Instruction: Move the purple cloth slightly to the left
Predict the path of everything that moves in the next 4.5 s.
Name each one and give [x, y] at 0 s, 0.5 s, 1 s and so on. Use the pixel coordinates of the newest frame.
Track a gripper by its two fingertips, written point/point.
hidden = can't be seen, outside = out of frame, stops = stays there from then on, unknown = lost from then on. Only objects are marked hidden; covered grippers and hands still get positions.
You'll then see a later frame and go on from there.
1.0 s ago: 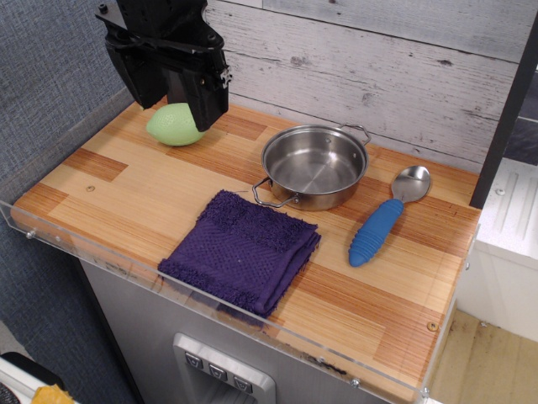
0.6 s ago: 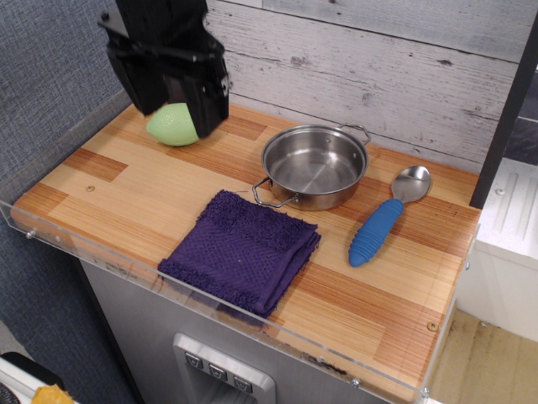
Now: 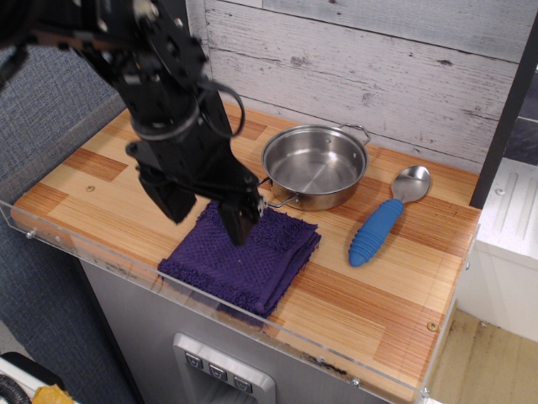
purple cloth: [240, 252] [240, 252] [240, 252] [243, 246] [253, 227] [221, 222] [189, 216] stops
black robot gripper: [177, 222]/[239, 245] [195, 234]/[253, 257] [203, 250]/[257, 276] [208, 245]/[261, 269] [219, 227]/[271, 250] [148, 179]/[198, 191] [76, 131]/[126, 131] [68, 72]/[121, 76] [78, 67]/[134, 77] [97, 81]/[152, 96]

